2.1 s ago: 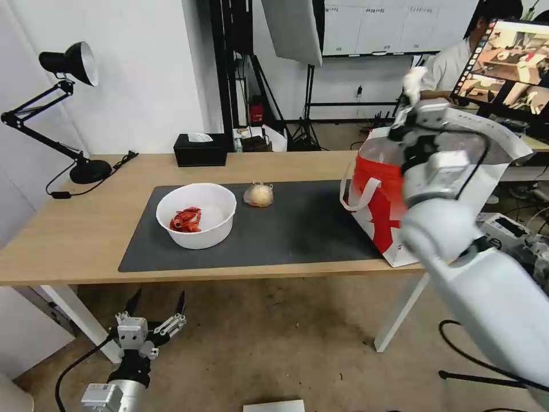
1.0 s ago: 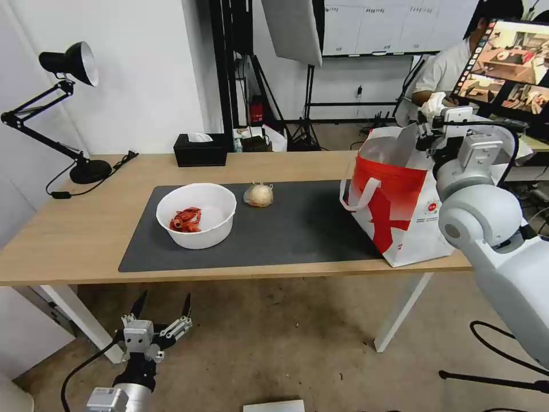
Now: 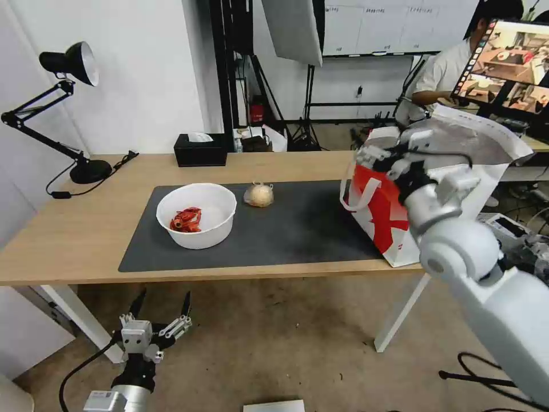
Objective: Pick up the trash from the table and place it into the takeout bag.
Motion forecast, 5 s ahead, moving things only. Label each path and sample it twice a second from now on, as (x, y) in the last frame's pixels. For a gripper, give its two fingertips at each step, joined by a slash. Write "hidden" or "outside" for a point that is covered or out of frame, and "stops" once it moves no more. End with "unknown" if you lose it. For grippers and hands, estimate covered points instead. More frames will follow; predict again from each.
robot's left gripper: (143, 292)/(189, 293) (146, 293)/(191, 294) (146, 298)/(191, 299) (144, 301)/(189, 302) (144, 302)/(189, 303) (143, 301)/(189, 301) (140, 299)/(186, 300) (135, 301)/(181, 301) stops
robot's right gripper: (395, 125)/(351, 133) (372, 176)/(332, 188) (377, 258)/(338, 269) (369, 278)/(331, 290) (369, 278)/(331, 290) (343, 246)/(307, 259) (306, 209)/(272, 220) (293, 177)/(263, 182) (278, 176)/(251, 181) (268, 175)/(242, 182) (268, 180)/(242, 187)

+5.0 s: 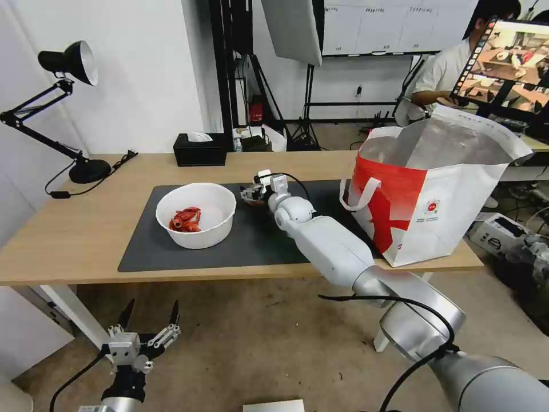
beige bun in plastic wrap: (258, 195) (258, 195) (258, 194) (259, 193) (263, 189) (277, 174) (305, 143) (353, 102) (404, 108) (411, 116) hidden
robot's right gripper: (268, 180)/(242, 187) (270, 184)/(244, 192) (272, 189)/(246, 197) (270, 190)/(253, 195) (265, 187)/(261, 188) (281, 170)/(279, 171) (297, 139)/(294, 140) (358, 100)/(354, 100) (405, 110)/(401, 110) (420, 117)/(407, 118) (431, 122)/(393, 124)

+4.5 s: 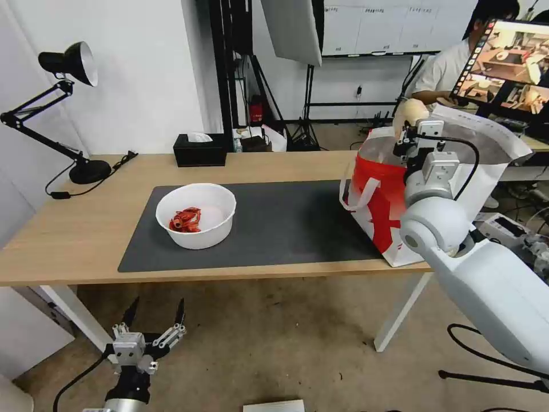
robot's left gripper: (137, 300)/(183, 301) (138, 300)/(184, 301) (142, 298)/(188, 298) (141, 298)/(187, 298) (148, 297)/(193, 298) (151, 303)/(197, 304) (155, 303)/(200, 305) (154, 299)/(198, 301) (135, 233)/(178, 232) (145, 217)/(179, 210) (151, 220)/(181, 210)
robot's right gripper: (419, 116)/(408, 117) (430, 122)/(393, 124) (435, 128)/(387, 130) (404, 138)/(359, 143) (380, 204)/(339, 217) (396, 270)/(356, 280) (399, 275)/(360, 282) stops

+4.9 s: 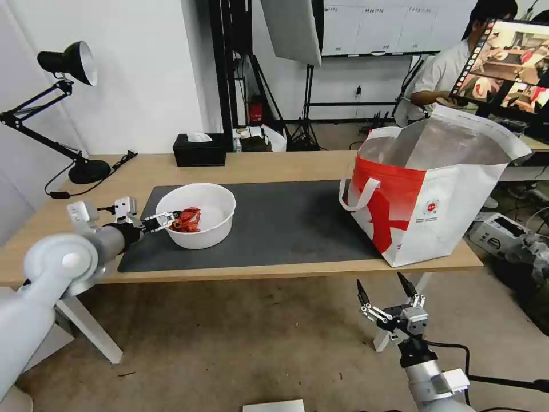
white plastic bowl with crayfish shells: (196, 215) (196, 215) (196, 215) (196, 217) (193, 218) (202, 190) (217, 160) (267, 136) (337, 110) (413, 82) (436, 95)
robot's left gripper: (151, 220)/(181, 211) (142, 222)/(172, 210) (143, 224)/(170, 213) (154, 220)/(164, 215) (162, 219)/(162, 219) (166, 178)/(167, 178) (173, 145)/(173, 145) (232, 118)/(232, 118) (296, 92)/(296, 92) (368, 62)/(368, 62) (388, 75)/(389, 75)

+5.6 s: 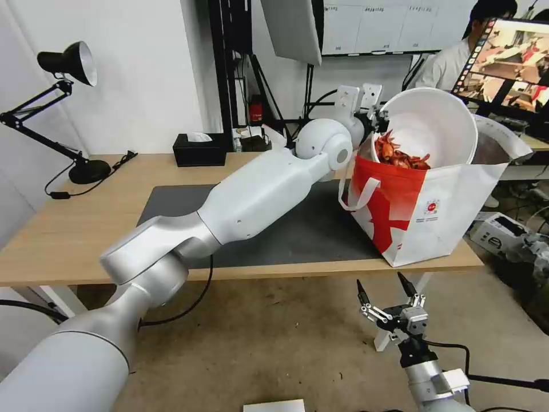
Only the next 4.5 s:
white plastic bowl with crayfish shells: (425, 136) (426, 160) (424, 169) hidden hidden hidden hidden hidden hidden hidden
robot's left gripper: (385, 114)/(385, 114) (390, 139)/(390, 139) (387, 152)/(398, 155) (371, 123)/(405, 128) (308, 95)/(348, 100) (225, 142)/(262, 148) (158, 188)/(200, 195) (110, 255)/(153, 252) (106, 278)/(149, 274) (107, 278)/(150, 274)

